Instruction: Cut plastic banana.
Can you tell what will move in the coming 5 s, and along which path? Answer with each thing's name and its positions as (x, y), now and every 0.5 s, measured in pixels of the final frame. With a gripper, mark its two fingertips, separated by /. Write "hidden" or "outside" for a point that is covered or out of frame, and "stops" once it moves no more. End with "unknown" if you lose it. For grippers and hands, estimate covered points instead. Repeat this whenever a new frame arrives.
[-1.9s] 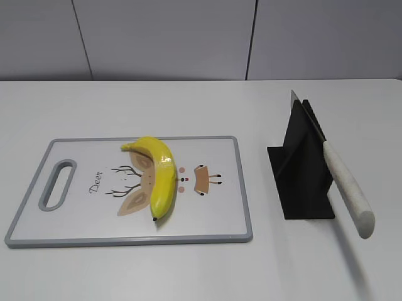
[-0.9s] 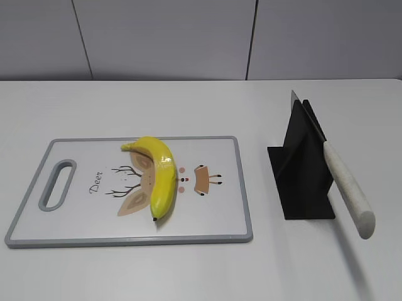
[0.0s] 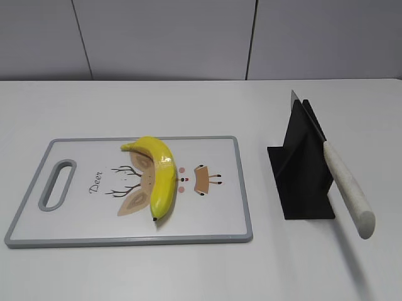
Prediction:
knife with white handle: (330, 160) (330, 160) (330, 160) (330, 160) (330, 160) (331, 161) (333, 160) (336, 131) (327, 74) (323, 51) (267, 55)
robot's right gripper: outside outside (364, 147)/outside (331, 173)/(371, 168) (324, 202)/(358, 195) (335, 207)/(349, 205) (335, 201)/(349, 199) (343, 165)/(357, 164) (329, 90)/(344, 90) (340, 69)/(353, 66) (312, 67)/(318, 60)

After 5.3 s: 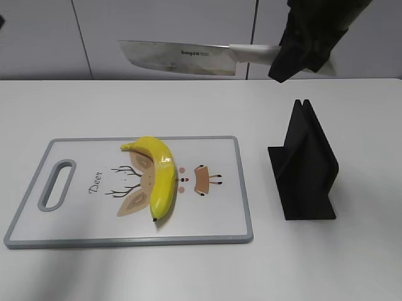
knife with white handle: (223, 60) (182, 87) (181, 95) (181, 105) (186, 137) (191, 151) (191, 149) (185, 89) (190, 82) (217, 81) (251, 62)
robot's left gripper: outside (97, 52)/(99, 89) (115, 84)/(116, 110) (118, 106)/(118, 108) (130, 146)/(130, 147) (132, 164)/(133, 165) (132, 158)/(132, 160) (116, 90)/(117, 92) (110, 64)/(117, 87) (67, 5)/(91, 44) outside
robot's right gripper: (277, 74)/(279, 66) (244, 95)/(243, 87) (237, 103)/(236, 95) (234, 112)/(233, 104) (235, 140)/(234, 134) (236, 160)/(236, 153) (236, 154)/(236, 147) (243, 93)/(243, 85) (246, 90)/(246, 82) (256, 93)/(259, 87) (274, 79)/(282, 76)

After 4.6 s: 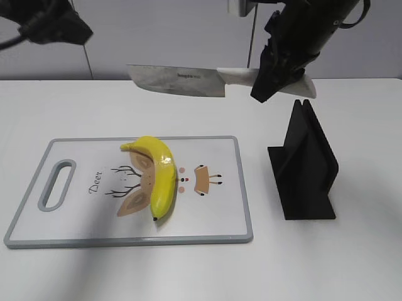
knife with white handle: (220, 81) (255, 59) (298, 66) (337, 87) (343, 115) (339, 131) (335, 147) (332, 159) stops
robot's left gripper: outside/(78, 34) outside outside outside stops
robot's right gripper: (261, 96)/(265, 90) (276, 75)/(284, 72) (297, 79)/(309, 79) (346, 117)/(359, 117) (349, 136)/(361, 136) (346, 150)/(358, 150) (339, 174)/(352, 175) (330, 180)/(368, 181) (340, 130)/(391, 127) (398, 188)/outside outside

